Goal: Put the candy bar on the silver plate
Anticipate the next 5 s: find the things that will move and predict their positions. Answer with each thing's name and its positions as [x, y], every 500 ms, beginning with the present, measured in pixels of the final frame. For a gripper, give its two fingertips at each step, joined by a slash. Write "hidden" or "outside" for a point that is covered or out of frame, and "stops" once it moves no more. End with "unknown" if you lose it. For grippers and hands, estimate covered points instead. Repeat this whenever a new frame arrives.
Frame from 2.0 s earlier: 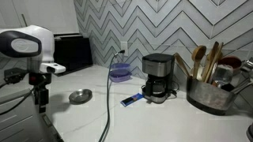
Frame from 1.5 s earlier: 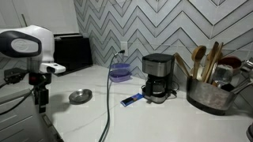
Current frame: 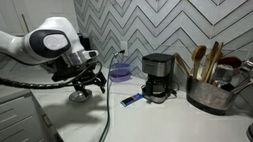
blue candy bar: [132, 99] [132, 99] [132, 99] [132, 99] [132, 99] [132, 99] [132, 99] [132, 99] [132, 99] [132, 99] [129, 94]
gripper: [104, 93]/[89, 97] [115, 92]/[98, 98] [116, 89]/[100, 96] [123, 87]/[110, 98] [125, 92]/[114, 102] [122, 100]/[119, 104] [122, 102]/[119, 105] [124, 100]/[121, 104] [124, 101]/[122, 105] [123, 103]/[123, 104] [122, 92]/[122, 92]

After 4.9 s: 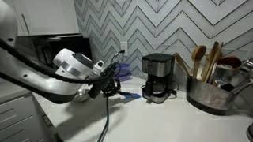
blue candy bar: [130, 95] [117, 87] [105, 74] [90, 71] [84, 72] [83, 71] [79, 74] [83, 77] [81, 84] [80, 88] [79, 90]
gripper: [122, 94]/[122, 95] [119, 77]/[119, 77] [101, 63]/[101, 63] [85, 61]/[85, 61] [85, 61]/[85, 61] [82, 61]/[82, 62] [78, 63]/[78, 64] [79, 67]/[79, 67] [79, 73]/[79, 73] [77, 78]/[77, 78] [77, 79]/[77, 79]

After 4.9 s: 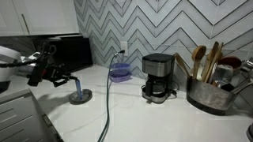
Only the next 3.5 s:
blue candy bar: [79, 90] [81, 91] [82, 92] stops
silver plate: [81, 96] [83, 94] [86, 92] stops
gripper: [77, 79]/[77, 79] [74, 83]/[74, 83] [72, 91]/[71, 91] [73, 94]/[73, 94] [76, 85]/[71, 92] [78, 91]/[65, 102] [73, 84]/[55, 92] [67, 71]/[44, 78]

